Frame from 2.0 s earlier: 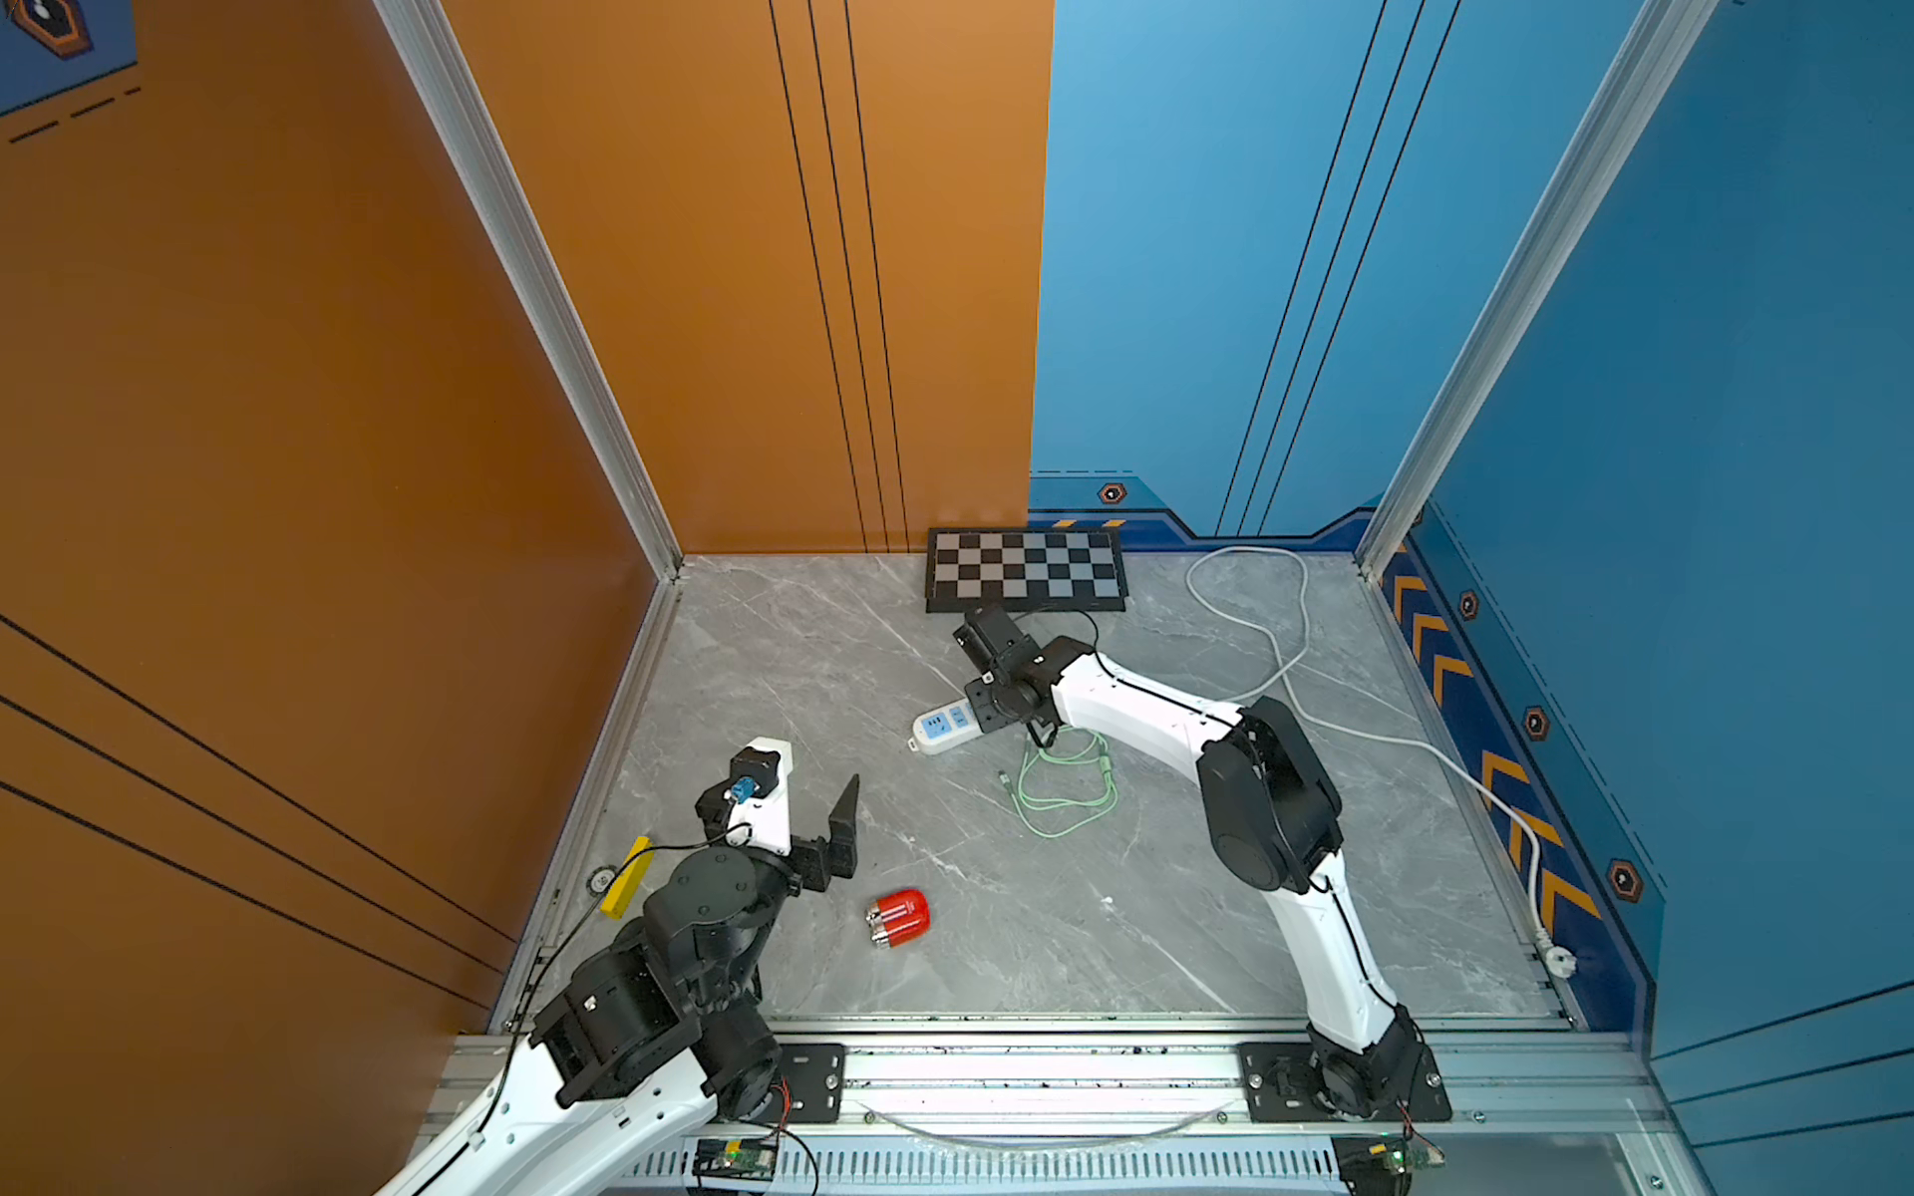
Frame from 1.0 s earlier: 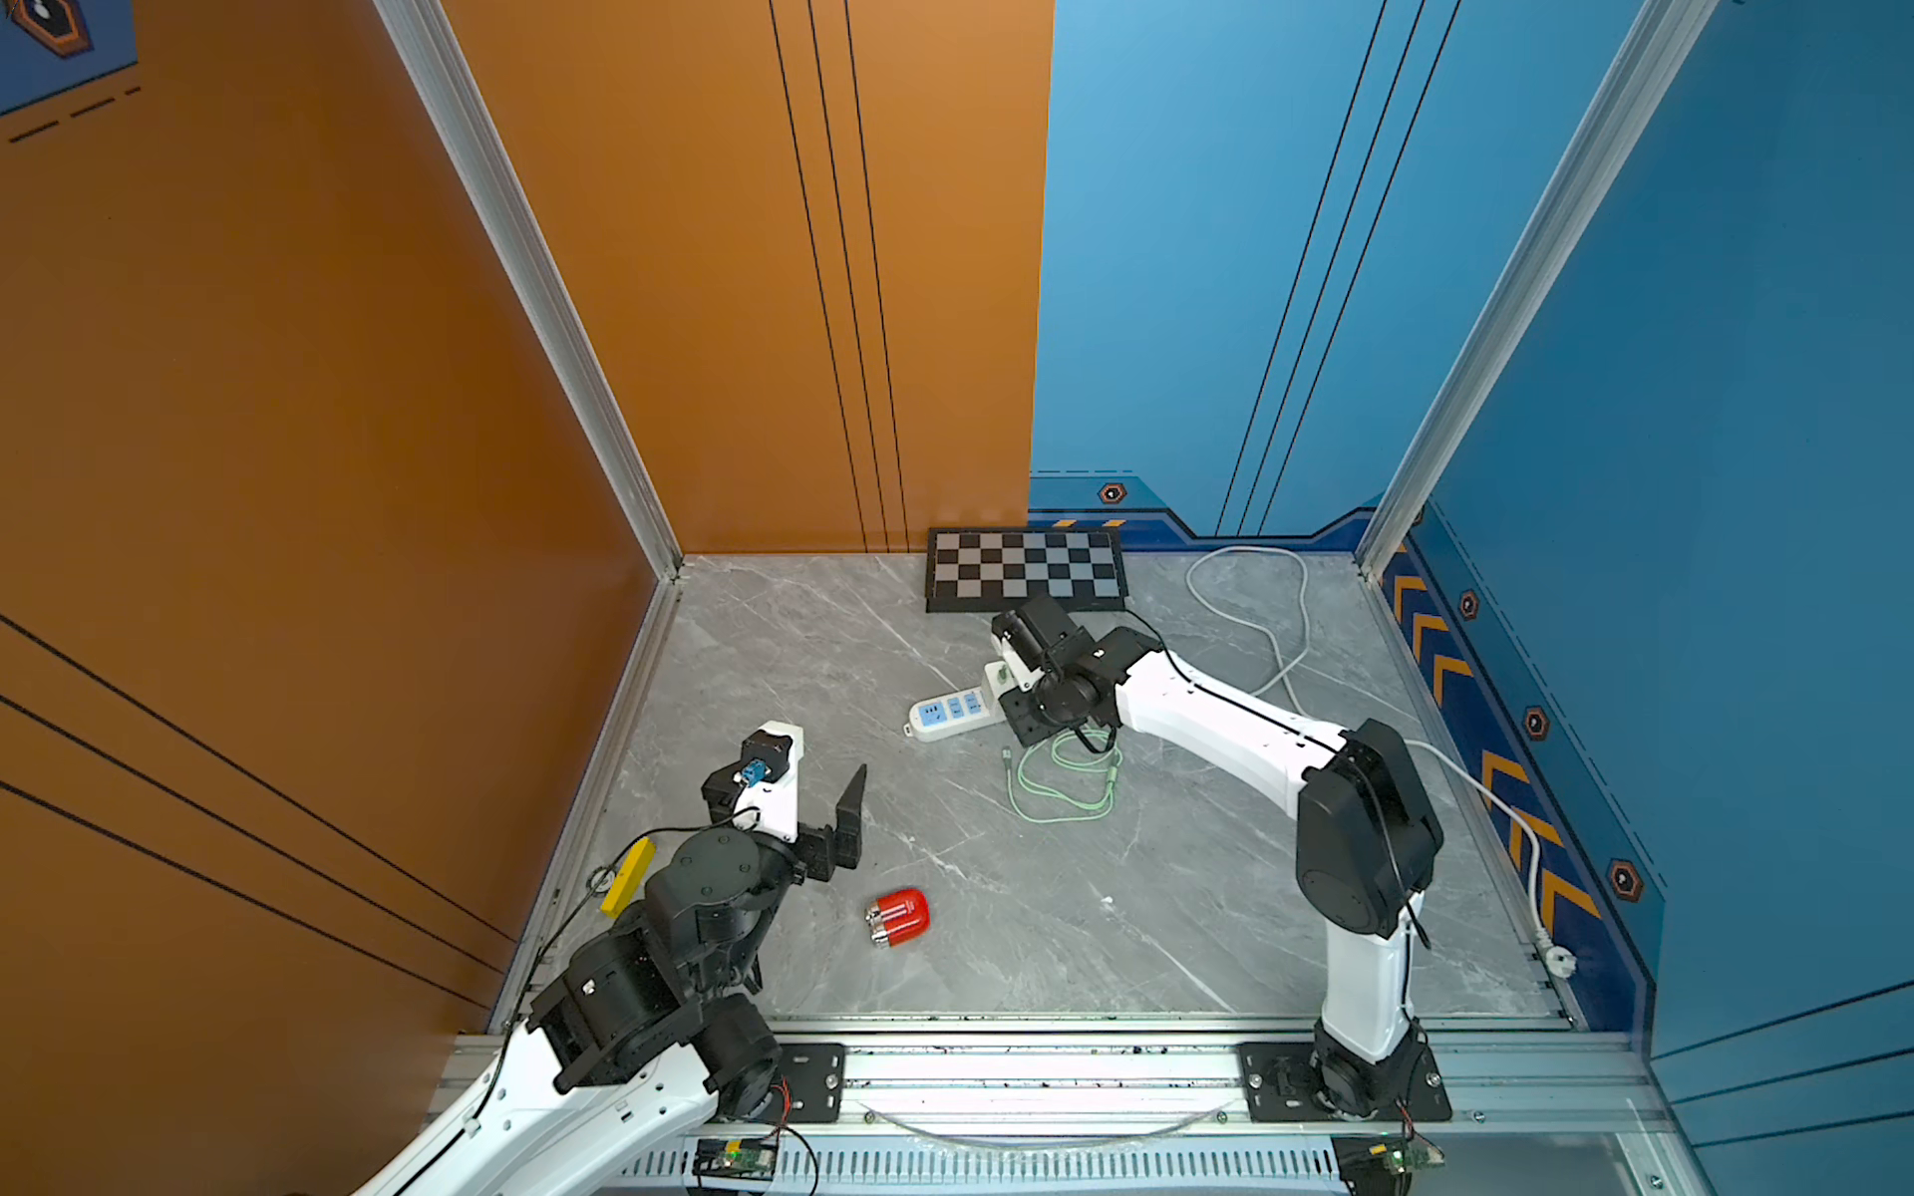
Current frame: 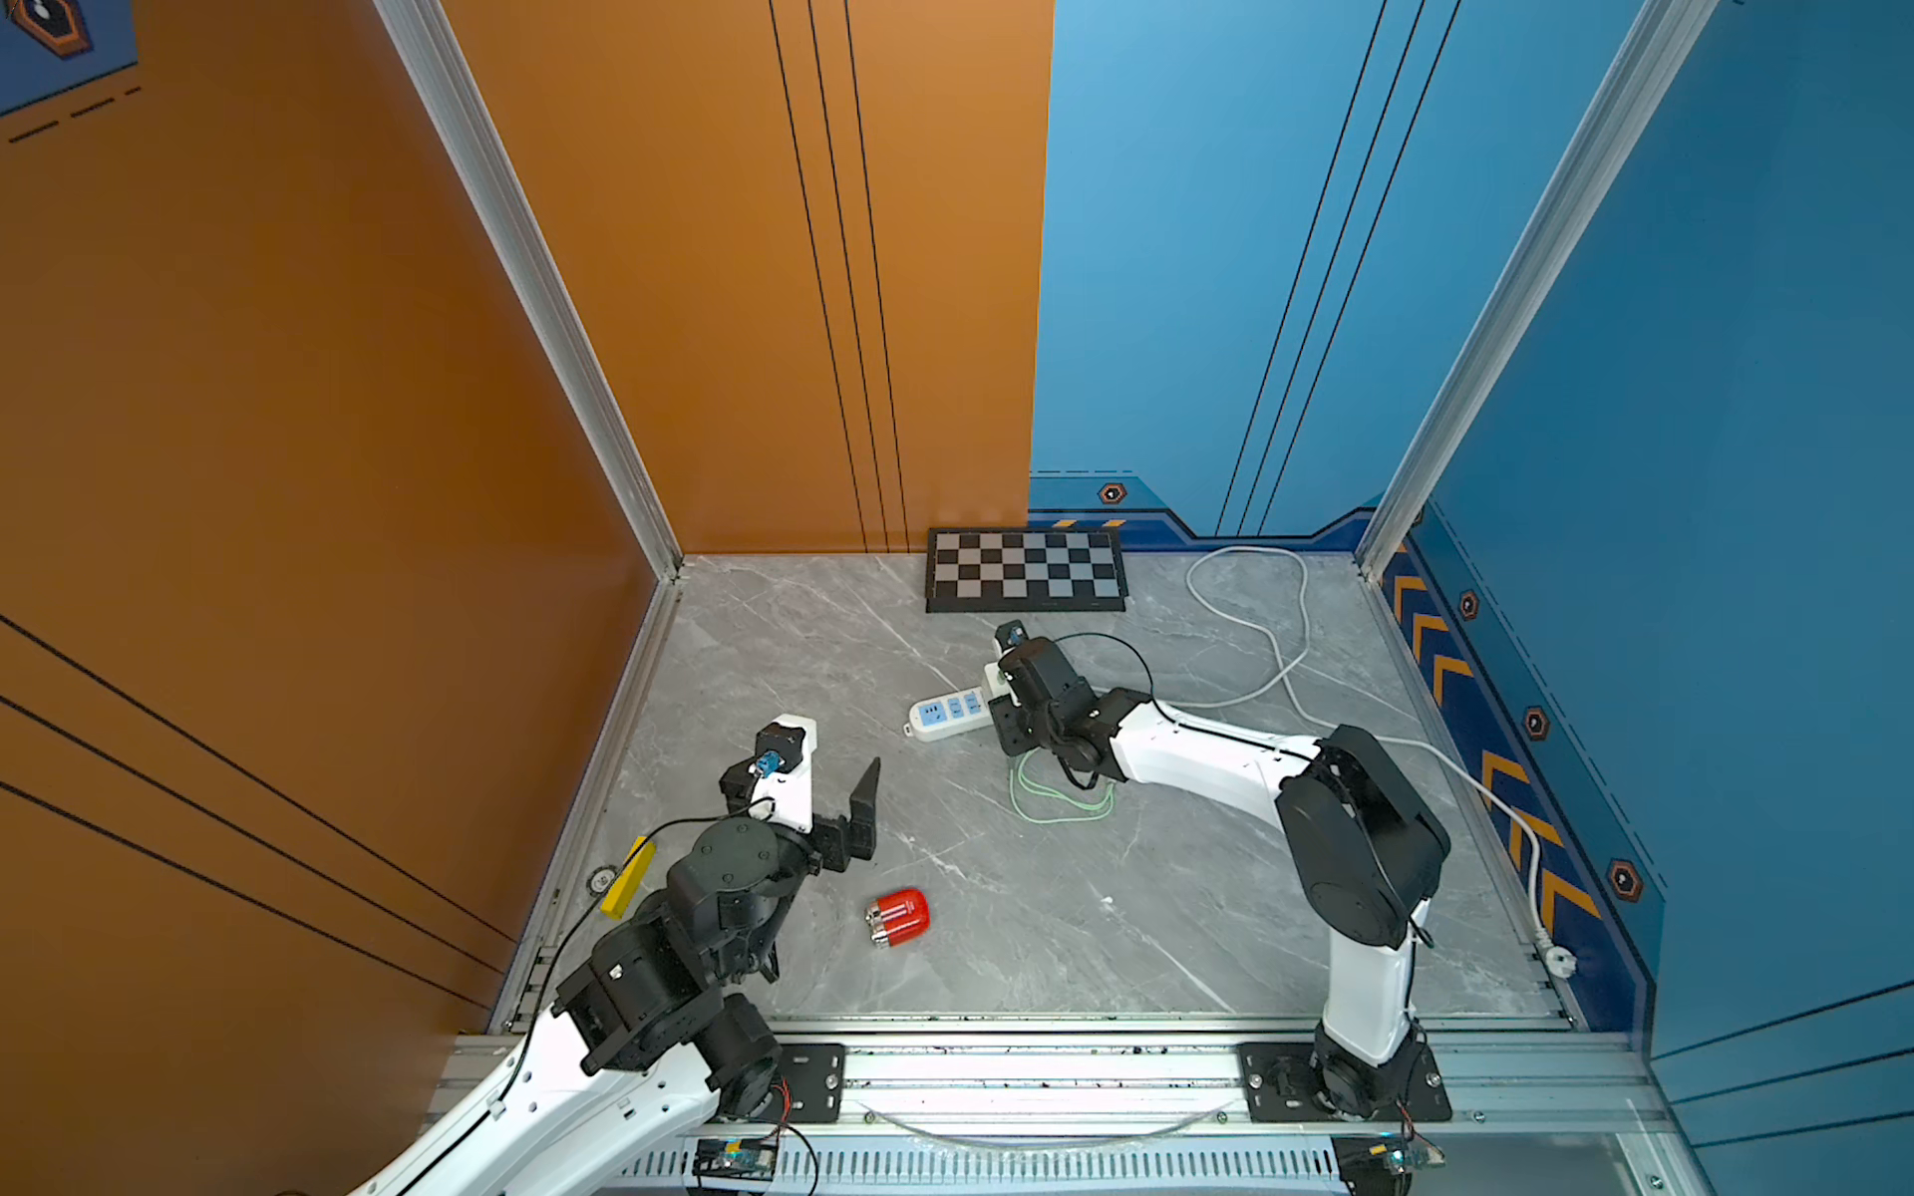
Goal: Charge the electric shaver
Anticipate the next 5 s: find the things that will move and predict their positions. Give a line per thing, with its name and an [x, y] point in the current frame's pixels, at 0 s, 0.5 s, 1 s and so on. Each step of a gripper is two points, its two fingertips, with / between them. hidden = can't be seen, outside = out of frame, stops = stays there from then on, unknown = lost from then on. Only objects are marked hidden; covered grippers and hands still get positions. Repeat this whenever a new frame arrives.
robot's left gripper: [791, 743]/[877, 762] [779, 746]/[865, 762] [767, 749]/[854, 762] [755, 756]/[843, 768] [753, 767]/[841, 780] [752, 774]/[838, 787] [752, 776]/[838, 790] [752, 774]/[838, 790] [767, 776]/[852, 797] [779, 762]/[864, 795] [779, 761]/[864, 796]
robot's right gripper: [996, 712]/[1030, 699] [983, 683]/[1012, 673] [984, 678]/[1004, 671] [979, 673]/[998, 666] [978, 675]/[996, 666] [980, 681]/[999, 673] [978, 680]/[996, 671] [980, 684]/[998, 675] [982, 693]/[1004, 682] [992, 732]/[1020, 715] [997, 691]/[1028, 670]

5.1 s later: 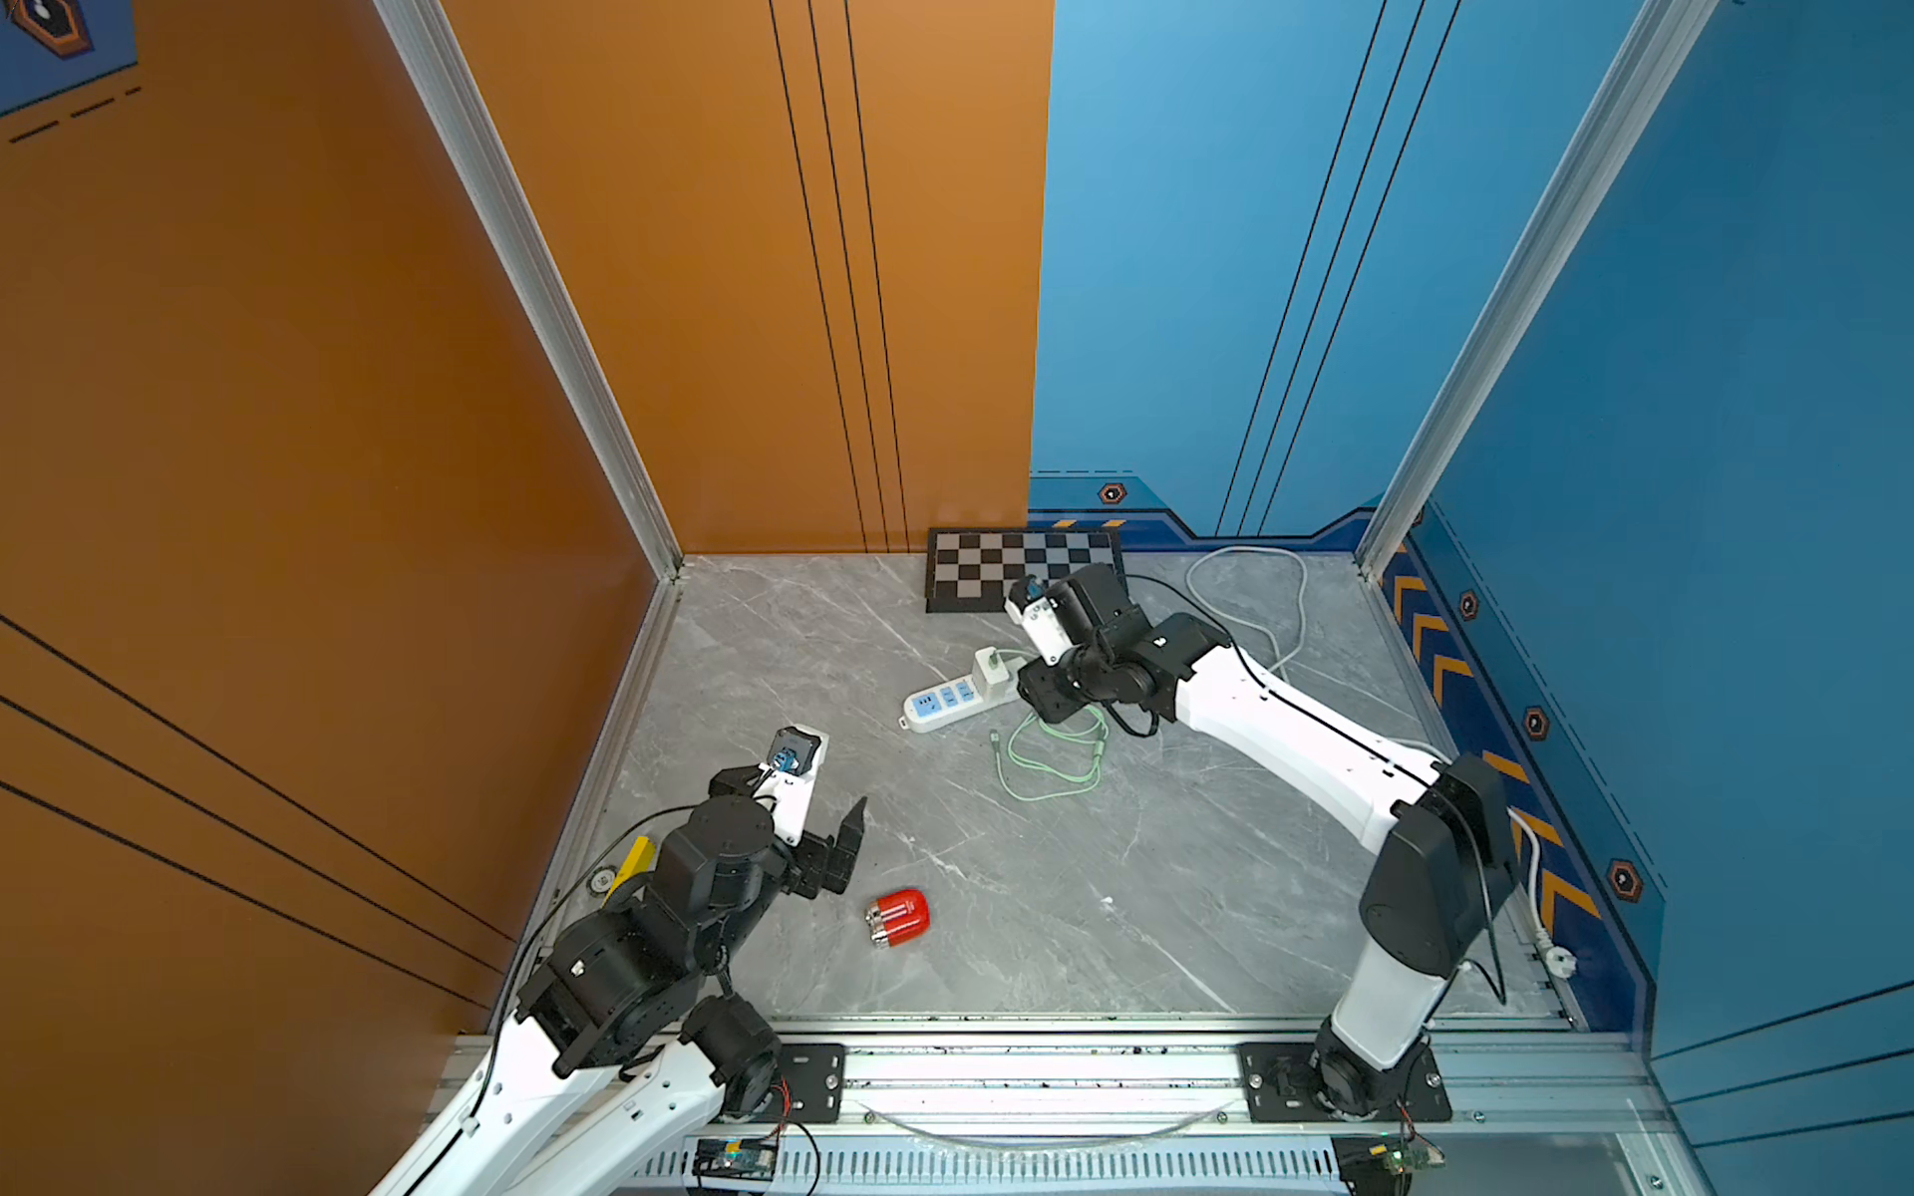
robot's left gripper: [778, 766]/[863, 802] [826, 762]/[887, 824] [868, 816]/[897, 899] [884, 836]/[907, 919] [884, 849]/[902, 932] [882, 820]/[913, 899] [886, 775]/[949, 822] [902, 776]/[961, 785] [902, 775]/[948, 764] [918, 762]/[951, 751] [927, 759]/[944, 753]
robot's right gripper: [1020, 693]/[1049, 674] [1021, 777]/[1042, 764] [979, 752]/[996, 743] [991, 749]/[1007, 740] [994, 749]/[1005, 743] [1014, 763]/[1015, 763] [1013, 789]/[1014, 788] [994, 815]/[995, 814] [981, 791]/[982, 790] [960, 784]/[961, 783] [945, 777]/[946, 776]

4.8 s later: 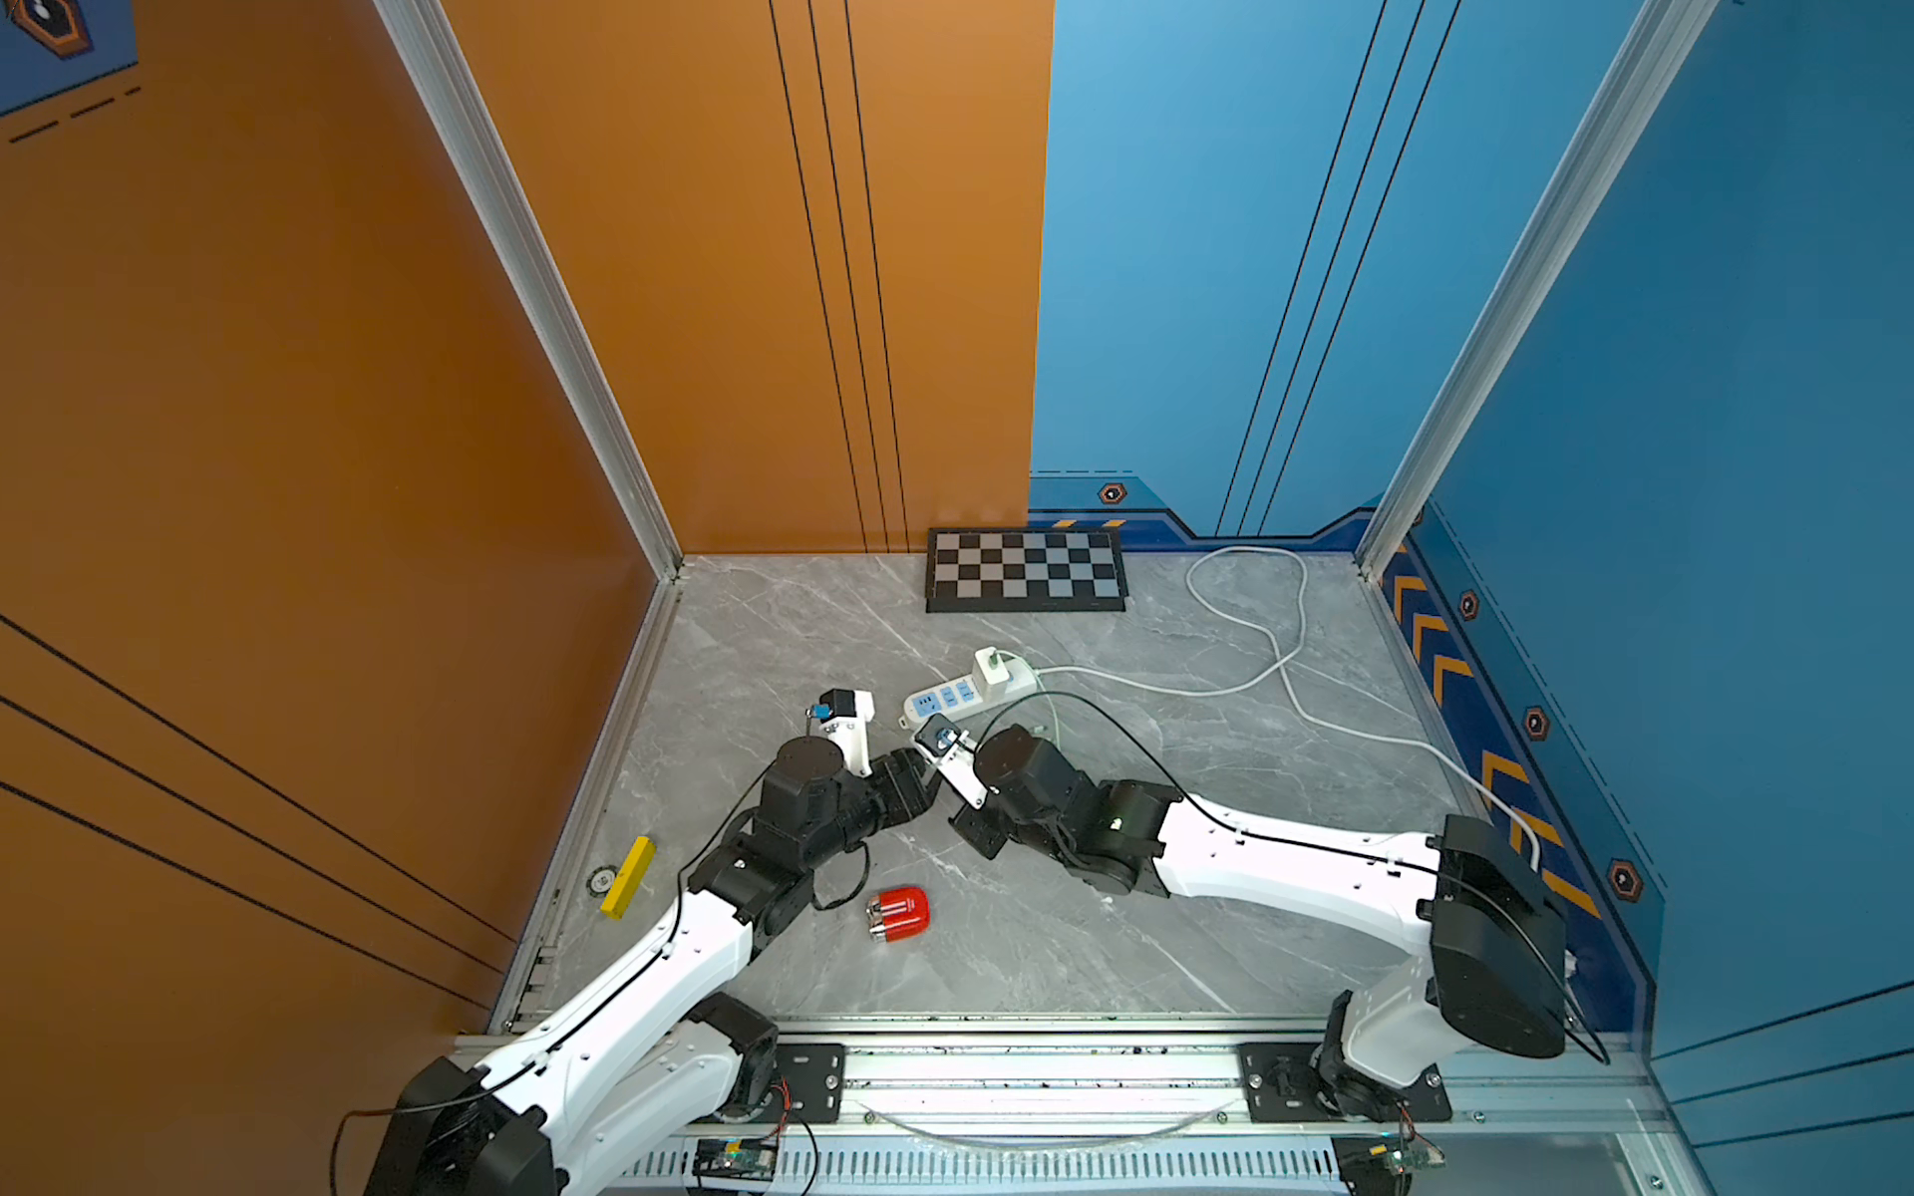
robot's left gripper: [923, 762]/[948, 753] [937, 755]/[941, 754] [934, 760]/[937, 759] [934, 758]/[937, 758] [948, 766]/[951, 766] [953, 764]/[955, 764] [949, 755]/[952, 756] [893, 746]/[931, 753] [894, 800]/[933, 852] [890, 855]/[901, 922] [895, 881]/[897, 948]
robot's right gripper: [948, 777]/[949, 776] [943, 780]/[944, 779] [945, 786]/[958, 771] [990, 783]/[1005, 762] [958, 795]/[962, 781] [944, 794]/[946, 787] [942, 784]/[942, 783] [981, 792]/[981, 791] [1022, 824]/[1023, 823] [1033, 831]/[1034, 830] [1035, 836]/[1035, 835]

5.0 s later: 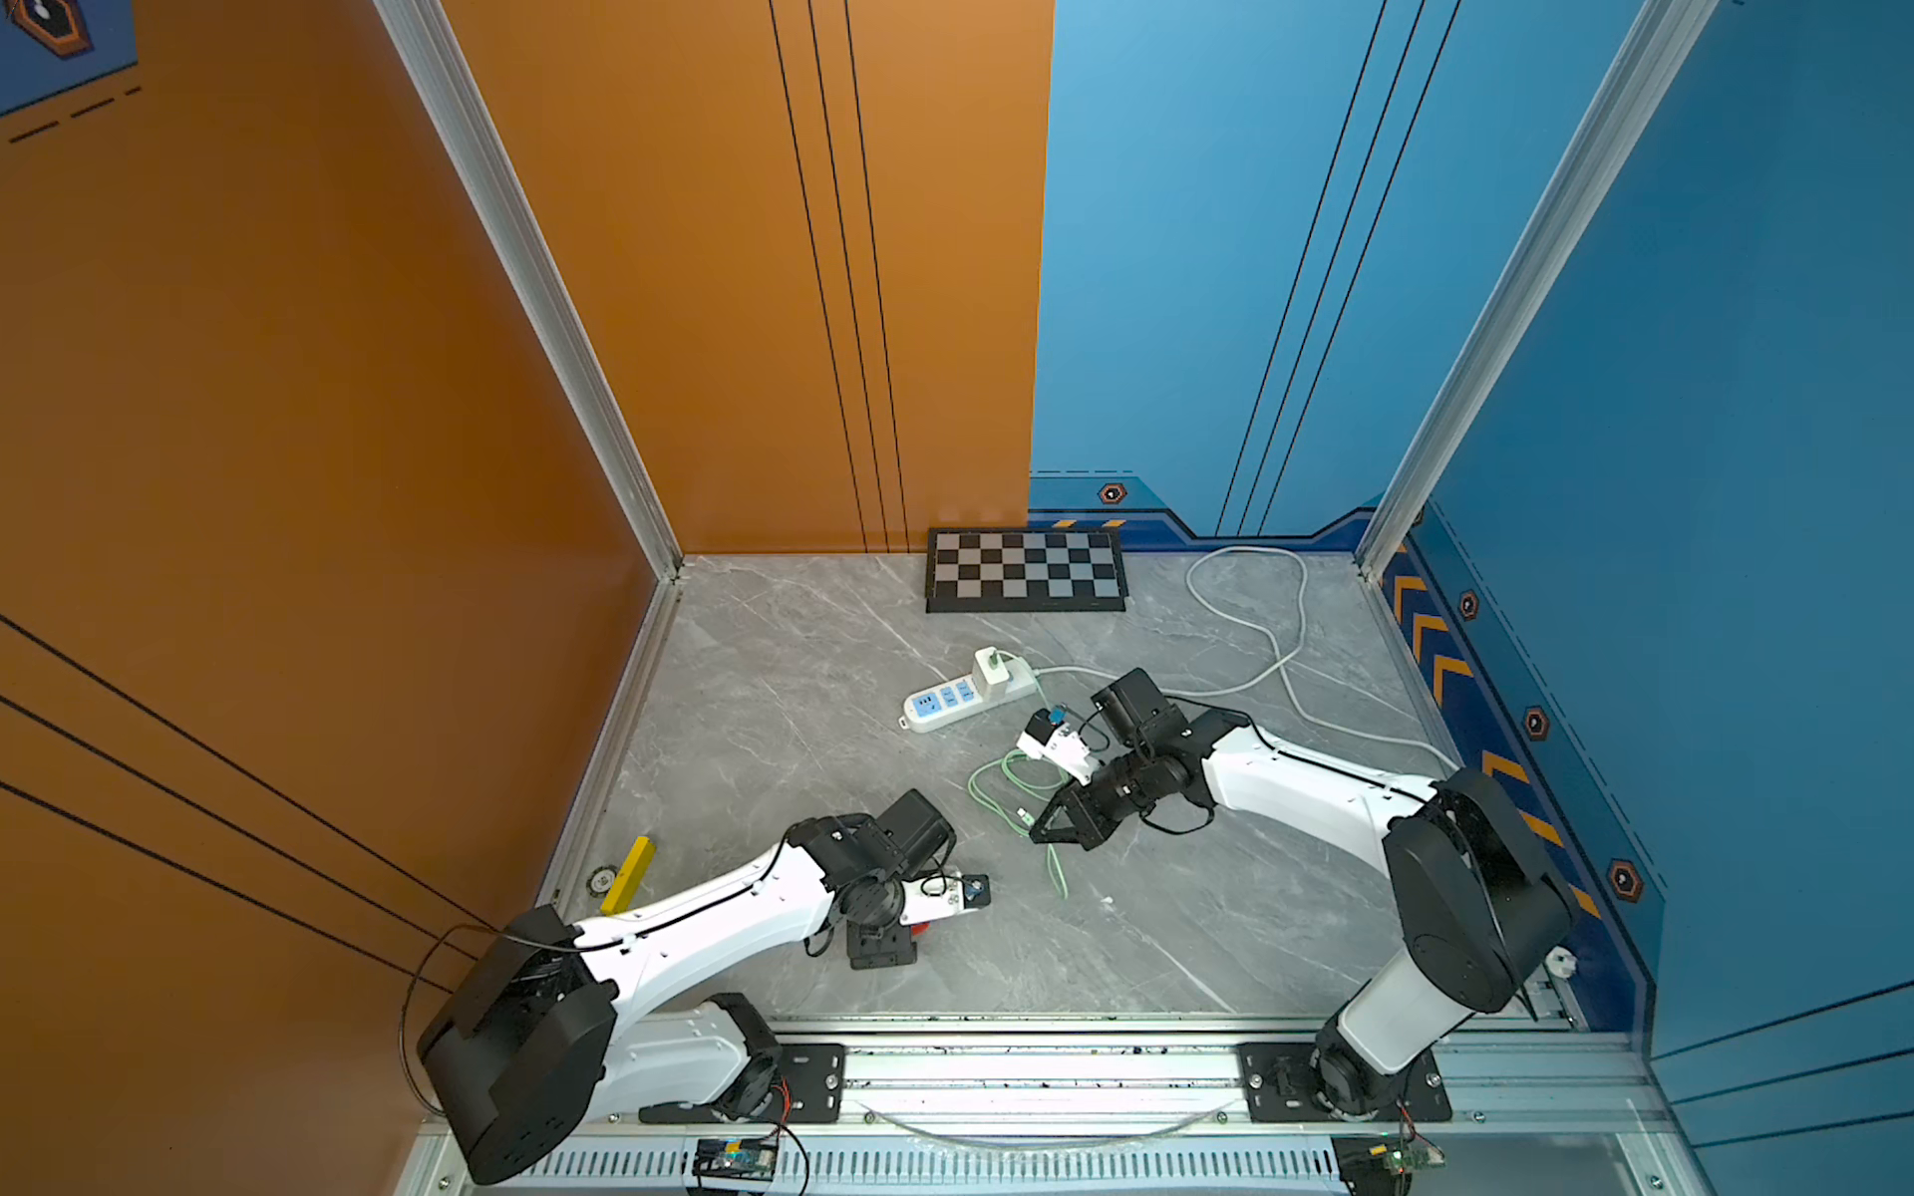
red electric shaver: [897, 915] [897, 915] [897, 915] [897, 915] [897, 915] [900, 909] [904, 904] [915, 890] [931, 883] stops
robot's left gripper: [895, 881]/[897, 948] [902, 873]/[907, 940] [894, 881]/[905, 950] [899, 889]/[917, 951] [891, 893]/[910, 951] [896, 892]/[909, 935] [901, 892]/[912, 935] [910, 858]/[920, 906] [926, 849]/[932, 900] [933, 866]/[933, 919] [935, 870]/[935, 924]
robot's right gripper: [1035, 836]/[1035, 835] [1034, 845]/[1034, 844] [1033, 846]/[1034, 846] [1030, 851]/[1031, 850] [1036, 862]/[1037, 861] [1043, 860]/[1044, 860] [1044, 859]/[1045, 858] [1035, 867]/[1036, 867] [995, 904]/[996, 903] [984, 921]/[985, 920] [986, 918]/[987, 917]

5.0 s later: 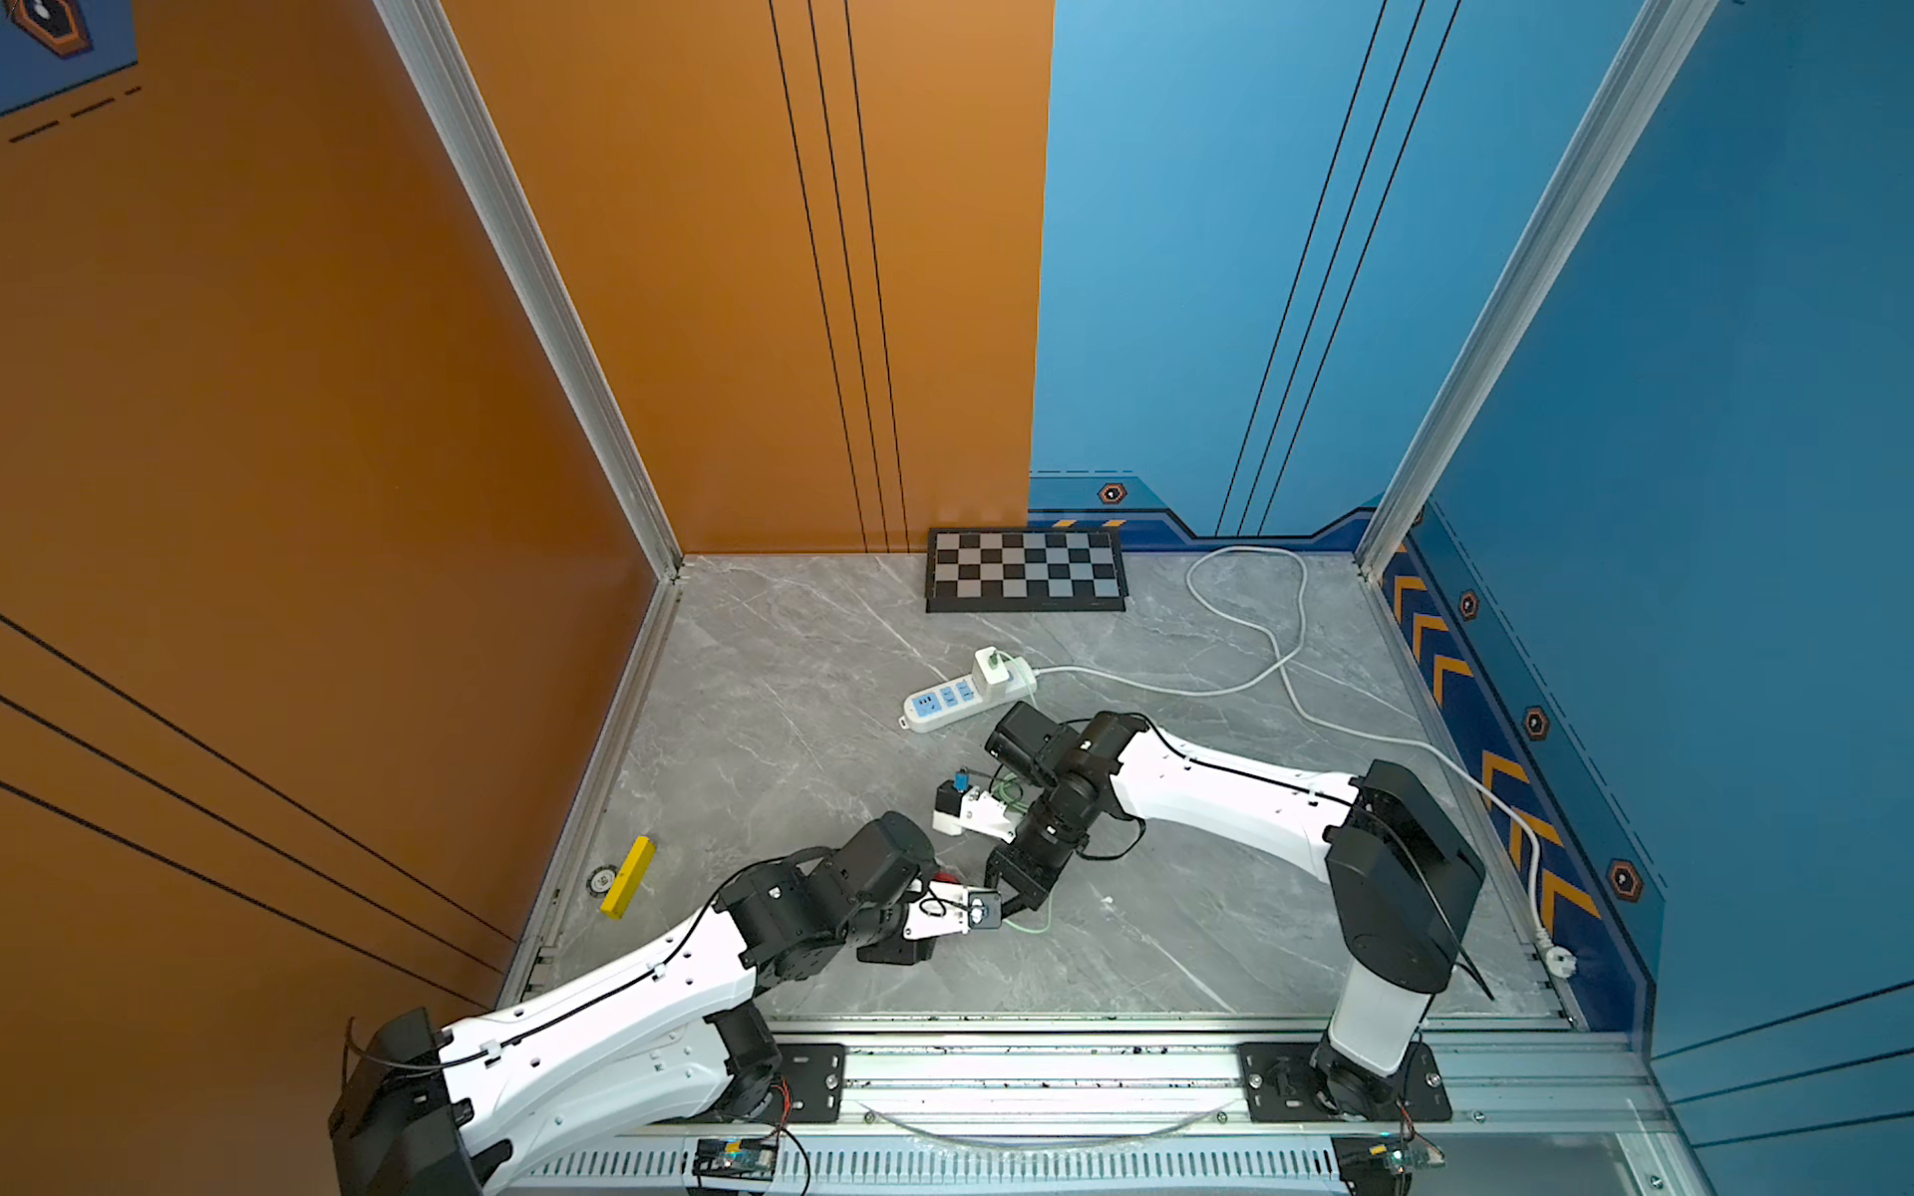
robot's left gripper: [935, 870]/[935, 924] [935, 871]/[934, 925] [932, 873]/[931, 927] [931, 874]/[929, 928] [943, 883]/[934, 936] [947, 886]/[938, 939] [950, 890]/[942, 943] [958, 890]/[949, 943] [956, 887]/[950, 941] [959, 881]/[957, 935] [977, 871]/[980, 925]
robot's right gripper: [986, 918]/[987, 917] [985, 922]/[986, 921] [980, 924]/[981, 922] [979, 925]/[979, 923] [986, 932]/[987, 931] [989, 934]/[990, 933] [992, 935]/[993, 933] [998, 933]/[999, 932] [993, 929]/[994, 927] [997, 919]/[998, 917] [1007, 900]/[1019, 883]

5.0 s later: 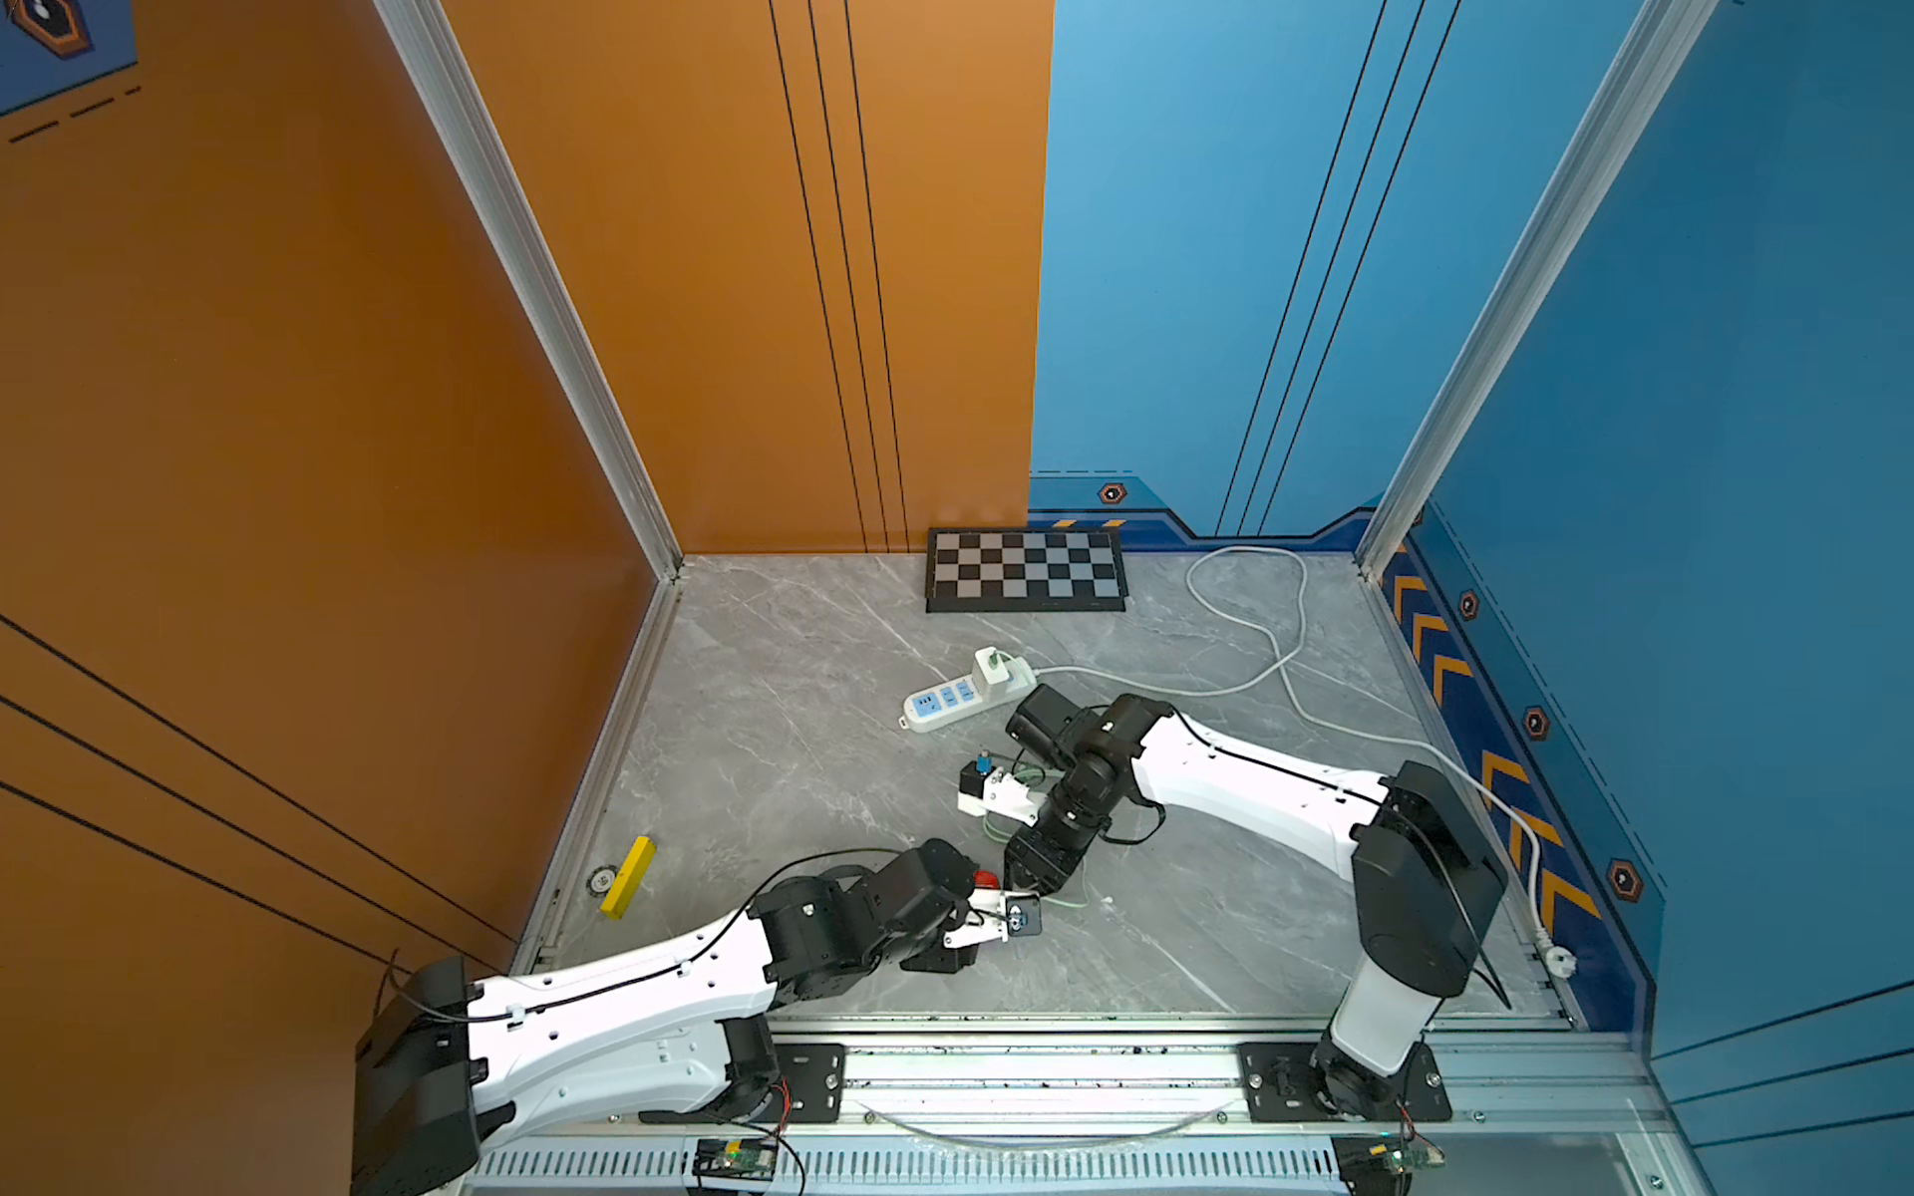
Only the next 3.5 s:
robot's left gripper: [977, 871]/[980, 925] [972, 875]/[980, 928] [961, 842]/[980, 886] [970, 831]/[999, 862] [935, 769]/[992, 817] [708, 761]/[789, 747] [728, 739]/[801, 728] unknown
robot's right gripper: [1007, 900]/[1019, 883] [1048, 813]/[1071, 792] [1148, 746]/[1200, 742] [1192, 728]/[1248, 733] [1218, 717]/[1291, 728] [1250, 729]/[1325, 742] [1261, 720]/[1336, 736] unknown

